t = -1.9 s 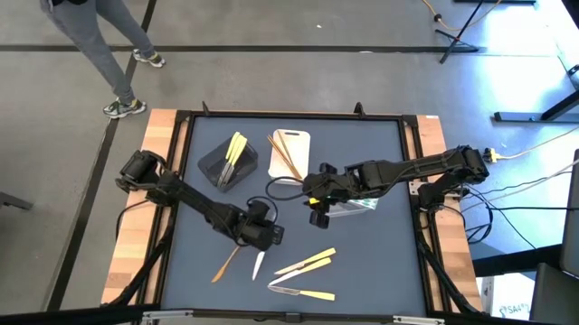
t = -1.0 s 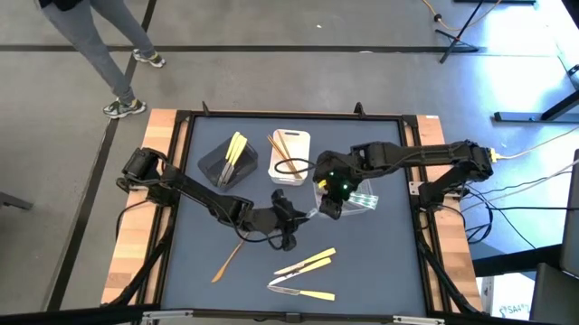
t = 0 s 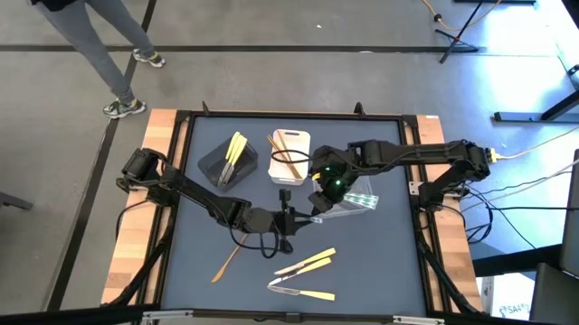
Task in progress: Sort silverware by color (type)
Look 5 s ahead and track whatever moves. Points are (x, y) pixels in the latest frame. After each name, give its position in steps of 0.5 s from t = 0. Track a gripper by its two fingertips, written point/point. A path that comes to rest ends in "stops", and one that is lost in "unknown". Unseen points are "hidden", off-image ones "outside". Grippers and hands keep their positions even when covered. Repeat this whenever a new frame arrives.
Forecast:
knife with green checkered handle: (307, 221) (307, 221) (307, 221) (307, 221) (307, 221) (307, 221) (307, 220) (315, 216) (327, 206) (348, 200) (351, 198)
robot's left gripper: (313, 217)/(313, 220) (313, 217)/(313, 220) (313, 217)/(313, 220) (313, 217)/(313, 220) (313, 217)/(313, 220) (313, 217)/(313, 221) (313, 217)/(313, 221) (313, 214)/(313, 226) (310, 209)/(312, 222) stops
robot's right gripper: (313, 215)/(317, 212) (313, 218)/(317, 215) (315, 220)/(319, 217) (312, 228)/(316, 225) (315, 227)/(316, 226) (315, 226)/(316, 226) (315, 226)/(315, 225) (317, 225)/(317, 225) (342, 215)/(342, 215) (371, 200)/(371, 200) (374, 203)/(375, 203)

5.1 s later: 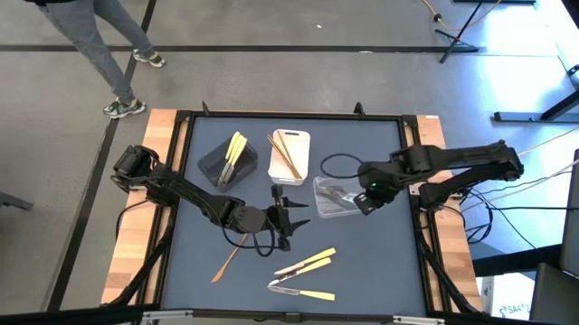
robot's left gripper: (308, 206)/(310, 219) (308, 206)/(310, 219) (308, 206)/(310, 219) (308, 206)/(310, 219) (308, 206)/(310, 219) (298, 208)/(299, 221) (276, 217)/(277, 229) (256, 227)/(258, 238) stops
robot's right gripper: (369, 206)/(370, 205) (364, 209)/(365, 208) (359, 209)/(360, 208) (358, 208)/(361, 206) (357, 209)/(363, 205) (352, 206)/(358, 202) (326, 214)/(329, 208) (327, 245)/(328, 238) (325, 291)/(325, 282) (326, 303)/(325, 293) (324, 301)/(324, 291)

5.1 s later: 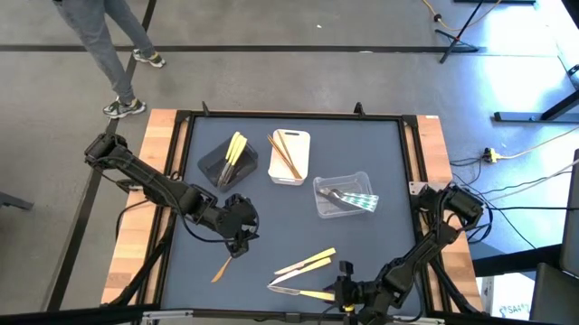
yellow-handled knife: (301, 292) (301, 292) (301, 292) (301, 294) (299, 295) (298, 297) (290, 294) (276, 283) (261, 270) (247, 253) (244, 254)
robot's left gripper: (257, 226)/(259, 236) (257, 225)/(259, 235) (257, 225)/(259, 235) (257, 224)/(259, 235) (257, 224)/(259, 235) (257, 224)/(259, 235) (259, 225)/(261, 236) (262, 234)/(263, 245) (257, 249)/(256, 259) stops
robot's right gripper: (324, 300)/(323, 291) (321, 301)/(321, 292) (322, 301)/(321, 292) (321, 299)/(321, 291) (321, 297)/(321, 293) (320, 297)/(320, 293) (316, 297)/(315, 293) (302, 286)/(302, 283) (283, 262)/(282, 259) (271, 240)/(269, 238) (267, 241)/(265, 240)

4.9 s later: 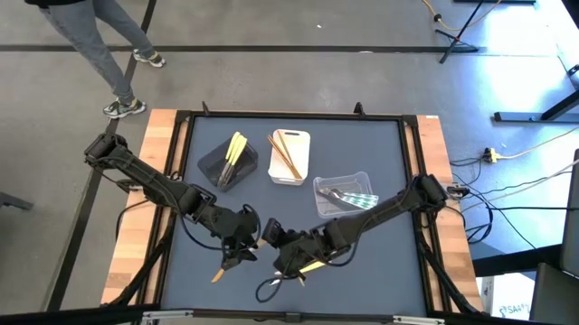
yellow-handled knife: (244, 253) (243, 257) (241, 255) (239, 253) (239, 253) (239, 251) (241, 248) (246, 242) (254, 225) (255, 199) (247, 168)
robot's left gripper: (258, 249)/(256, 259) (258, 247)/(257, 257) (259, 243)/(259, 254) (259, 242)/(259, 251) (259, 244)/(259, 247) (259, 245)/(259, 248) (261, 241)/(261, 244) (266, 231)/(267, 234) (268, 217)/(269, 220) (272, 194)/(273, 196) (262, 155)/(263, 157)
robot's right gripper: (267, 240)/(264, 238) (267, 243)/(265, 242) (263, 242)/(261, 241) (261, 239)/(259, 237) (261, 239)/(259, 238) (261, 241)/(257, 239) (262, 242)/(258, 239) (266, 229)/(263, 226) (277, 223)/(275, 219) (296, 218)/(294, 213) (303, 229)/(301, 224)

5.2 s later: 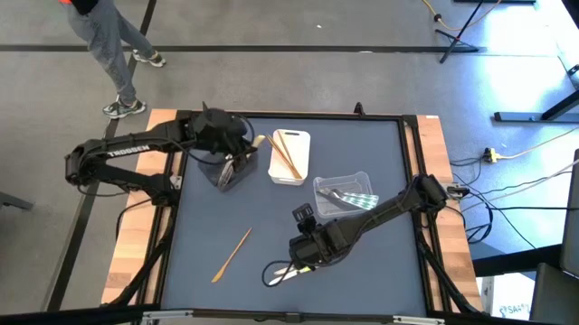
yellow-handled knife: (242, 156) (236, 156) (230, 160) stops
robot's left gripper: (257, 147)/(258, 149) (247, 145)/(249, 148) (240, 149)/(242, 152) (236, 150)/(238, 152) (235, 148)/(239, 154) (235, 148)/(240, 154) (234, 146)/(239, 152) (236, 150)/(240, 156) (248, 168)/(250, 176) (257, 185)/(259, 194) (272, 205)/(272, 215)
robot's right gripper: (304, 231)/(301, 226) (299, 234)/(296, 228) (299, 234)/(296, 228) (297, 235)/(295, 229) (297, 235)/(295, 229) (299, 234)/(297, 228) (309, 230)/(307, 224) (312, 230)/(310, 224) (324, 229)/(322, 223) (337, 228)/(336, 221) (339, 238)/(338, 232)

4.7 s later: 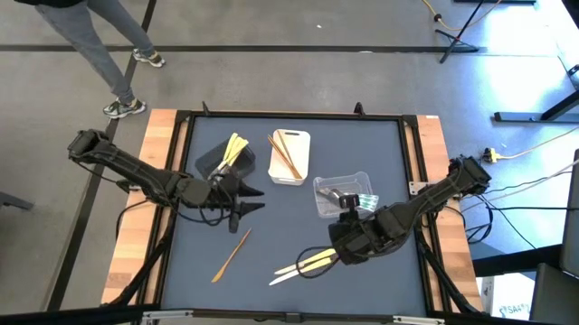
yellow-handled knife: (305, 262) (305, 262) (305, 262) (305, 262) (305, 262) (305, 261) (302, 260) (299, 259) (288, 254) (269, 250) (258, 246)
robot's left gripper: (264, 194)/(265, 204) (274, 209)/(274, 219) (274, 210)/(275, 220) (274, 210)/(274, 220) (274, 208)/(275, 217) (274, 208)/(275, 217) (274, 208)/(275, 217) (274, 208)/(275, 217) (274, 208)/(275, 217) (275, 216)/(276, 223) (273, 227)/(272, 231)
robot's right gripper: (339, 230)/(338, 223) (337, 246)/(335, 240) (332, 255)/(331, 248) (329, 255)/(328, 249) (329, 256)/(328, 250) (330, 256)/(328, 250) (329, 254)/(328, 251) (328, 253)/(327, 251) (314, 246)/(314, 243) (293, 234)/(292, 231) (282, 226)/(280, 223)

